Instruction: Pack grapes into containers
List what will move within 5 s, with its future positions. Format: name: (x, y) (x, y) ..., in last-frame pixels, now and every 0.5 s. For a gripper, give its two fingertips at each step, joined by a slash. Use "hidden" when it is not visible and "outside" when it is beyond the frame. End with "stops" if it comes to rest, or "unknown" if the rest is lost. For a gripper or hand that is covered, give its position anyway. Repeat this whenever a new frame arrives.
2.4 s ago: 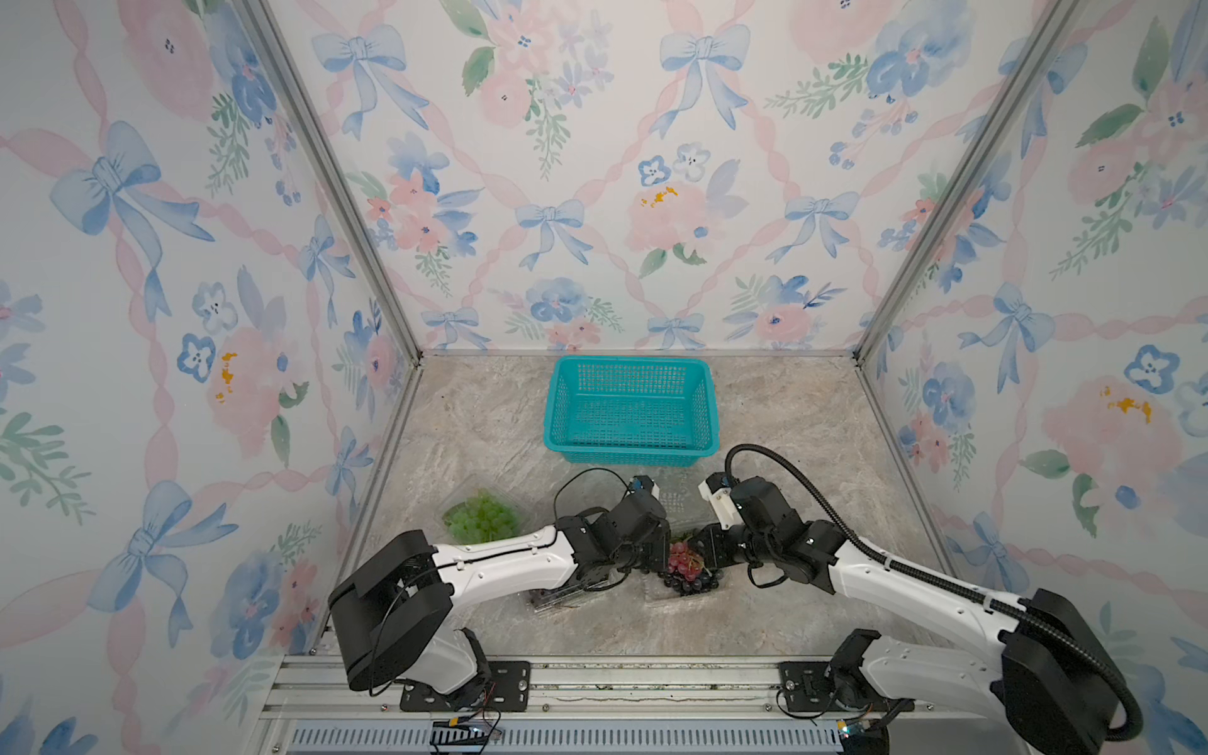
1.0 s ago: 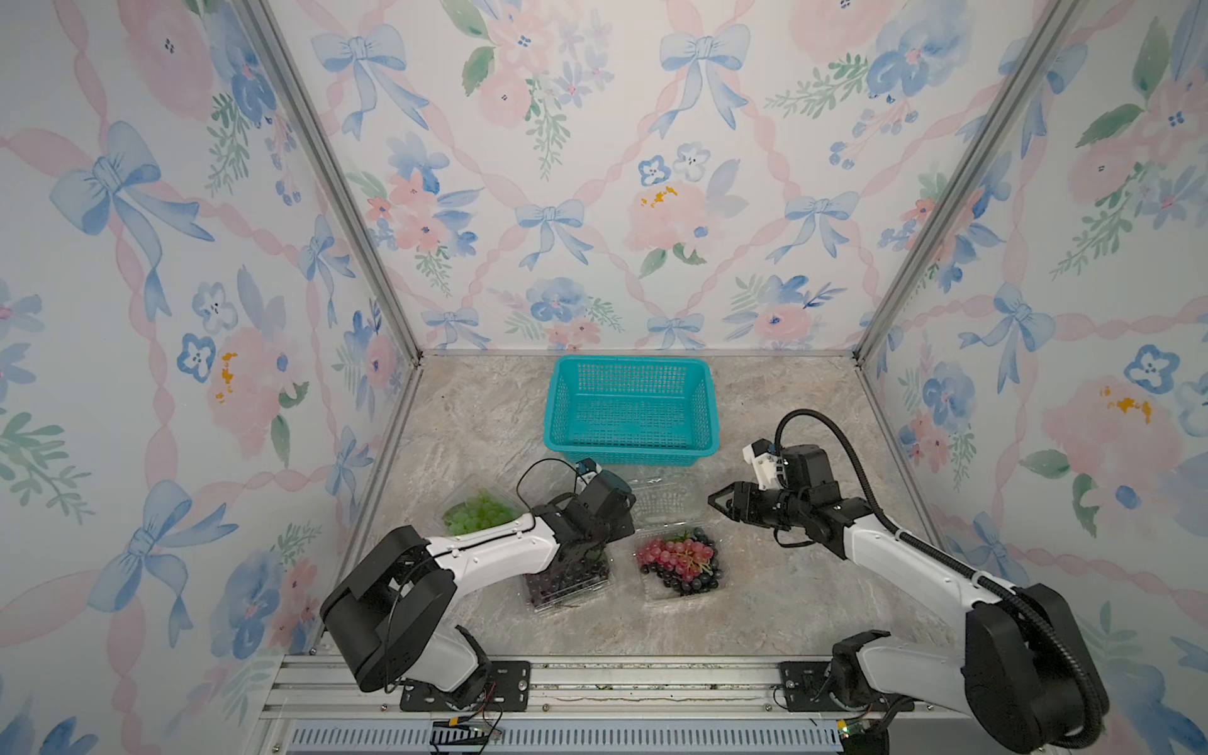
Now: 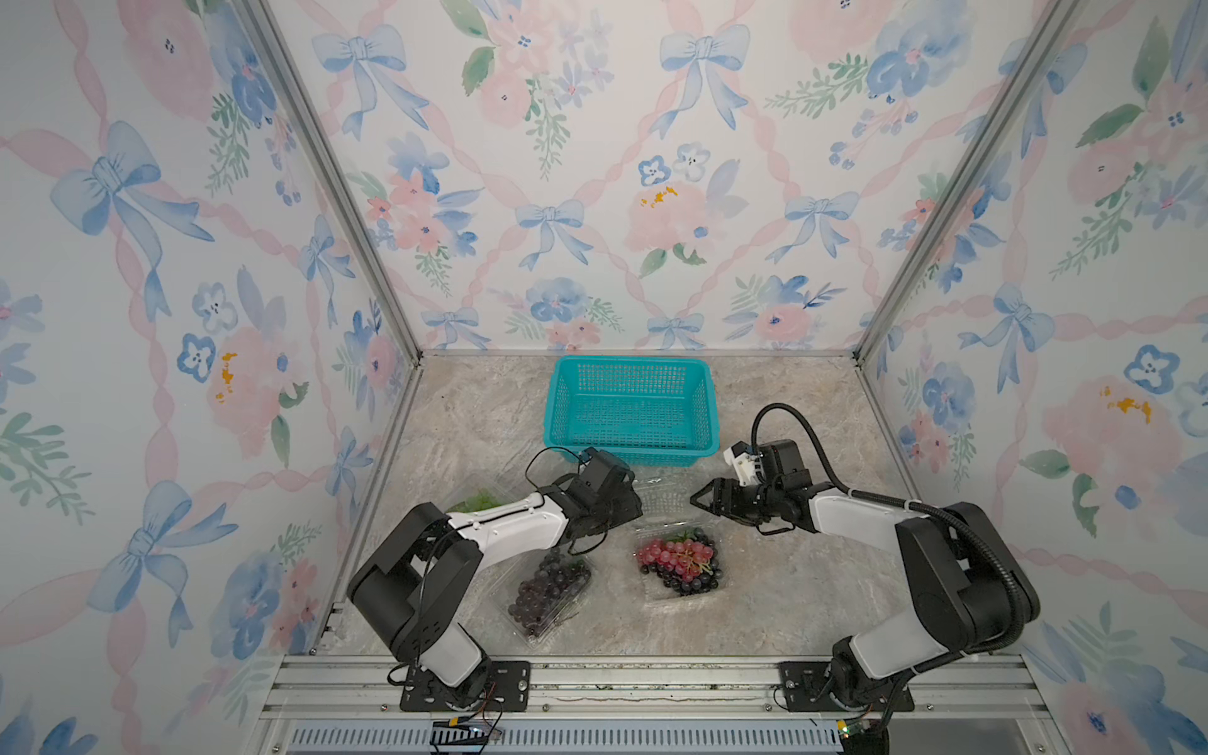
clear clamshell of red and black grapes: (676, 544) (678, 543) (685, 542) (694, 547) (703, 553) (704, 552) (704, 551) (701, 557) stops
robot's left gripper: (616, 513)/(640, 502) (622, 513)/(646, 502) (640, 509)/(665, 500) (656, 496)/(682, 488) (683, 466)/(708, 459) (668, 432)/(692, 423) (640, 474)/(663, 467) (642, 519)/(657, 516) (636, 551)/(648, 549) (633, 567)/(644, 564) (637, 575)/(645, 572)
robot's right gripper: (693, 500)/(714, 508) (685, 486)/(703, 494) (687, 489)/(705, 498) (699, 489)/(719, 495) (725, 485)/(749, 493) (727, 486)/(752, 493) (703, 519)/(727, 514) (692, 555)/(713, 550) (693, 554)/(712, 548) (684, 551)/(701, 546) (674, 551)/(690, 546)

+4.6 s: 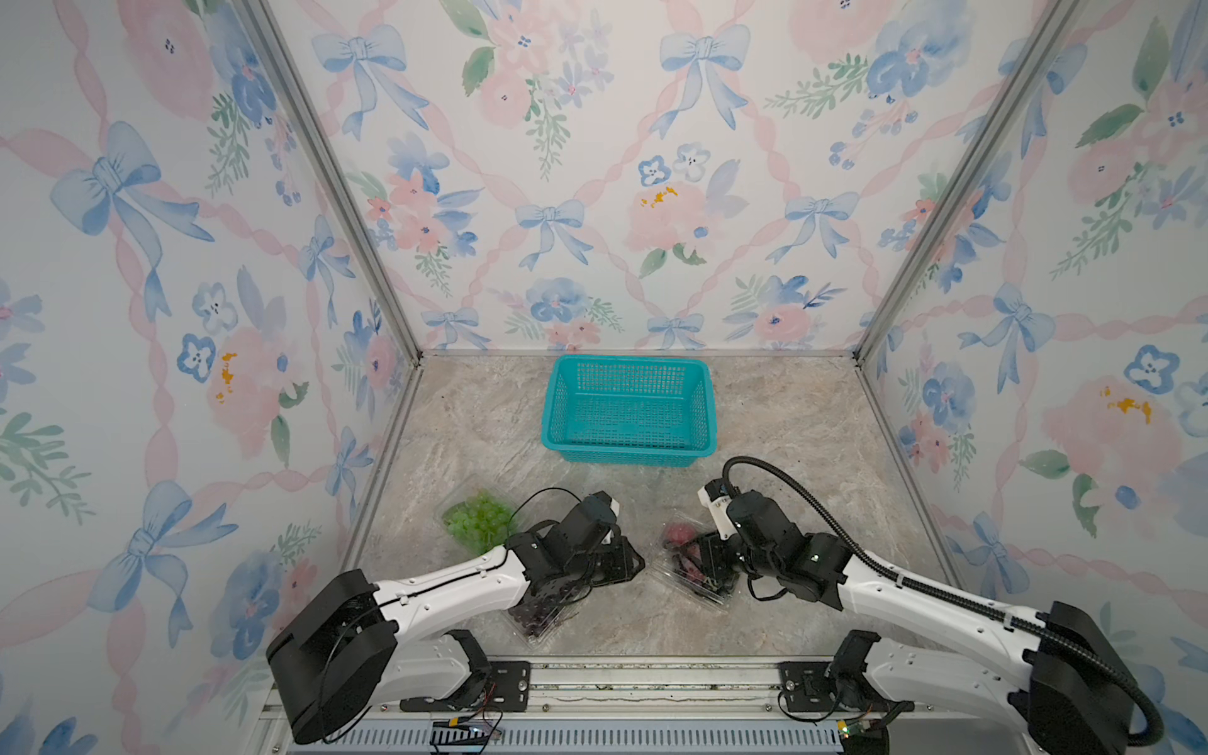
robot's left gripper: (634, 567)/(644, 565) (637, 572)/(645, 569) (637, 566)/(647, 560) (645, 563)/(653, 557) (644, 560)/(651, 555) (652, 555)/(661, 550) (663, 546)/(671, 541) (653, 554)/(662, 549) (653, 551)/(662, 546) (663, 548)/(672, 544) (664, 548)/(673, 544)

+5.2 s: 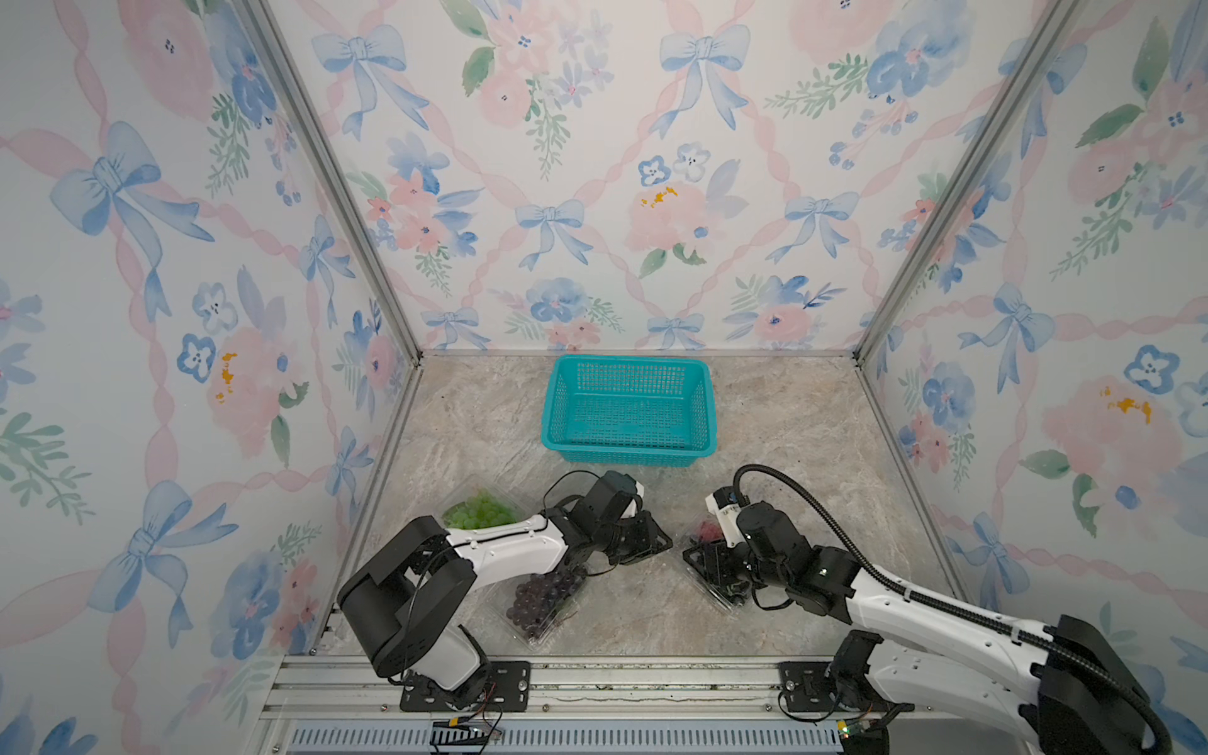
robot's right gripper: (686, 555)/(702, 552) (686, 555)/(702, 552) (686, 555)/(702, 552) (685, 555)/(702, 552) (685, 555)/(702, 552) (685, 556)/(702, 552) (686, 556)/(703, 553) (701, 559)/(718, 556) stops

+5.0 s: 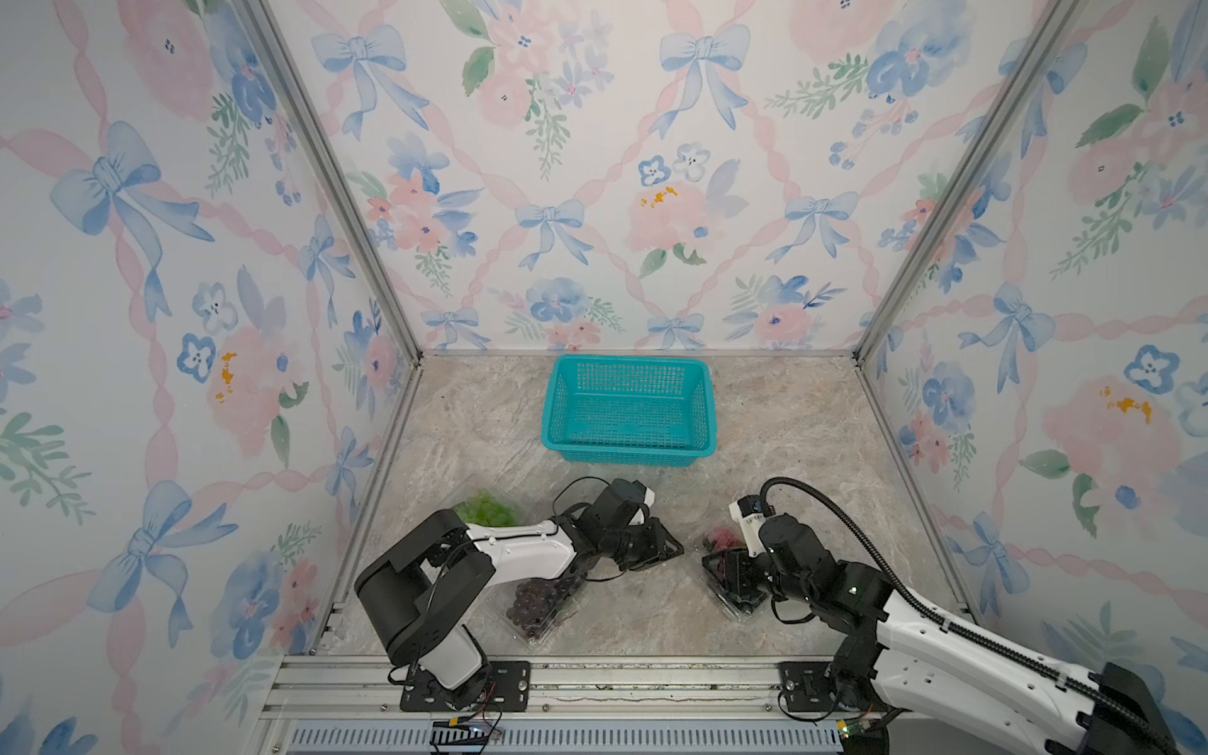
clear clamshell of red and black grapes: (732, 568) (734, 568) (735, 568) (737, 568) (740, 570) (743, 572) (742, 570) (700, 542) (675, 529) (665, 522) (660, 519)
robot's left gripper: (674, 555)/(683, 552) (676, 558)/(683, 554) (677, 560)/(683, 555) (681, 558)/(685, 555) (686, 557)/(687, 556) (671, 544)/(681, 537) (677, 496)/(692, 490) (662, 477)/(677, 471) (655, 478)/(670, 473) (657, 495)/(672, 493) (666, 497)/(681, 495)
robot's right gripper: (704, 563)/(722, 560) (705, 563)/(723, 561) (706, 565)/(724, 562) (706, 565)/(724, 563) (707, 565)/(725, 563) (747, 574)/(783, 575) (747, 593)/(783, 604) (705, 550)/(739, 560) (675, 499)/(702, 507) (702, 550)/(715, 553) (699, 552)/(711, 555)

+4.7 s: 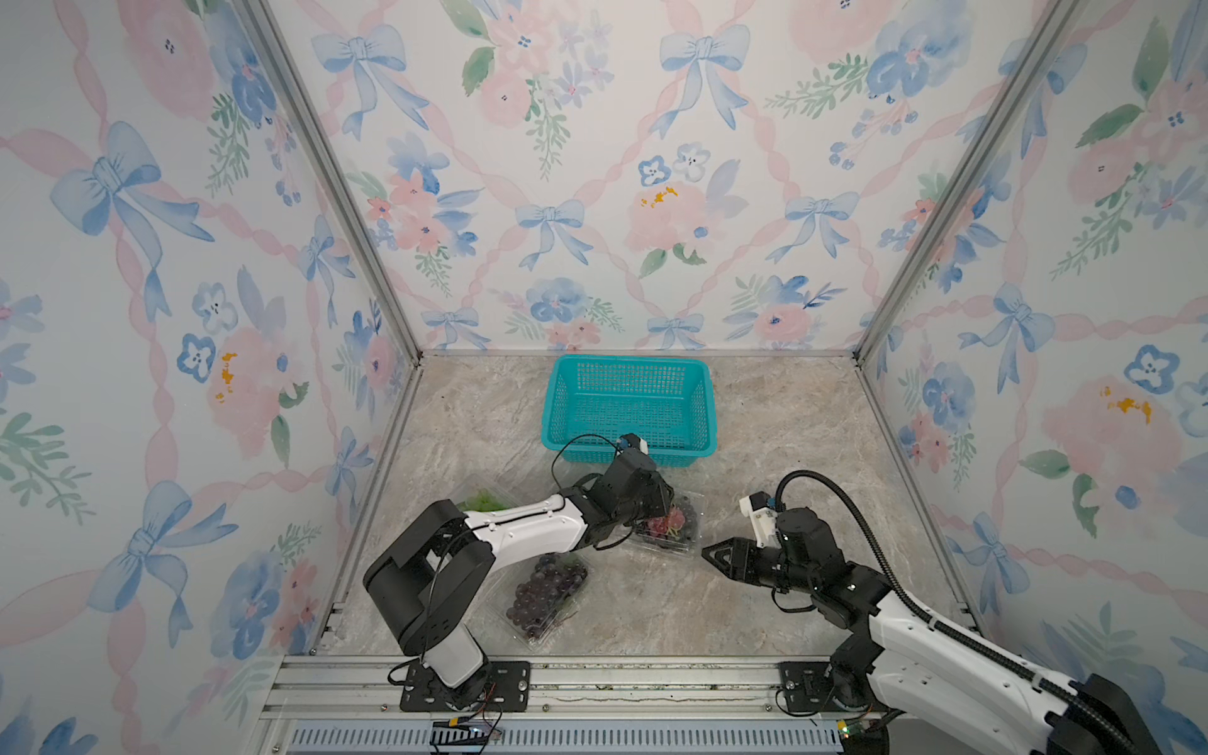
robot's left gripper: (659, 495)/(673, 493) (677, 497)/(692, 496) (677, 502)/(691, 500) (677, 502)/(691, 501) (678, 502)/(692, 501) (678, 502)/(691, 501) (652, 442)/(701, 443) (522, 412)/(574, 406) (461, 449)/(509, 435) (462, 455)/(508, 445) (455, 452)/(501, 443)
robot's right gripper: (703, 553)/(714, 556) (697, 551)/(708, 554) (692, 554)/(702, 557) (692, 552)/(698, 554) (689, 550)/(693, 551) (687, 550)/(691, 552) (740, 497)/(772, 506) (790, 481)/(835, 495) (807, 466)/(855, 478) (782, 476)/(829, 480) (785, 469)/(831, 473)

